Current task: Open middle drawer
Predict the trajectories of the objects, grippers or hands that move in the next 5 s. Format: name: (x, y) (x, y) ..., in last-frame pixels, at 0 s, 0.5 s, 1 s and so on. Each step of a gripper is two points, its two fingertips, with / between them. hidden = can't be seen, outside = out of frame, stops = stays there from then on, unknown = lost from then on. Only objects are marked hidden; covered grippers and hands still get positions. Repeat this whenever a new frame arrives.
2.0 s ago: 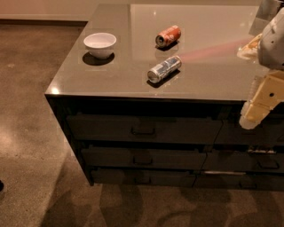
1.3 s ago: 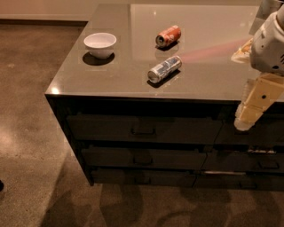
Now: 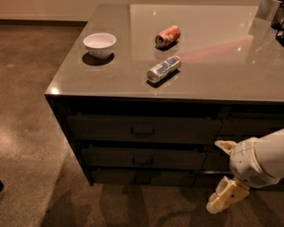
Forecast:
robot gripper: (216, 143)/(210, 210) (209, 146)/(205, 209) (209, 155)/(205, 211) (207, 162)/(203, 213) (197, 163)/(196, 214) (183, 164)/(186, 214) (172, 160)/(175, 207) (166, 154)/(168, 198) (159, 148)/(162, 188) (161, 148)/(162, 182) (163, 148)/(163, 176)

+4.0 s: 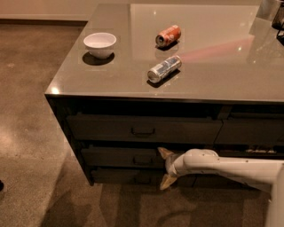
robot gripper: (159, 148)/(162, 188) (161, 148)/(162, 182) (163, 148)/(163, 176) (164, 148)/(163, 173) (164, 150)/(164, 178) (164, 150)/(165, 180) (165, 149)/(167, 185) (166, 148)/(169, 186) (165, 150)/(168, 180) (166, 149)/(169, 183) (167, 148)/(171, 186)

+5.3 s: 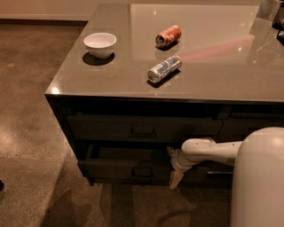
dark gray drawer: (142, 164) (142, 164) (142, 164) (142, 166) (142, 168) (142, 170) (142, 169) (142, 170) (142, 172) (142, 175) (142, 176)
robot gripper: (168, 148)/(172, 188) (169, 149)/(173, 188) (174, 156)/(176, 189) (174, 161)/(174, 183) (174, 167)/(174, 183) (174, 169)/(175, 188) (174, 163)/(176, 196) (176, 164)/(179, 200) (178, 174)/(179, 199) (181, 182)/(179, 202) (181, 183)/(180, 203)

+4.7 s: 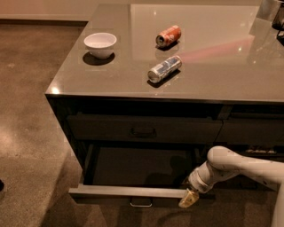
robot gripper: (182, 183)/(181, 206) (181, 182)/(180, 202) (181, 179)/(181, 205) (181, 174)/(183, 212) (182, 169)/(186, 212) (184, 162)/(188, 206) (183, 160)/(185, 191) (182, 165)/(182, 175) (181, 170)/(181, 173) (179, 176)/(179, 179) (177, 183)/(177, 186)

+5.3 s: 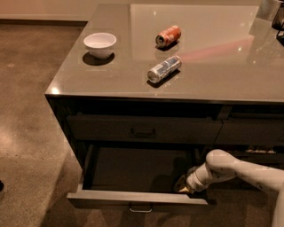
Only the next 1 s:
dark gray drawer: (142, 179) (142, 182) (142, 186)
robot gripper: (175, 187)/(176, 190) (179, 192)/(180, 196) (185, 200)/(186, 204)

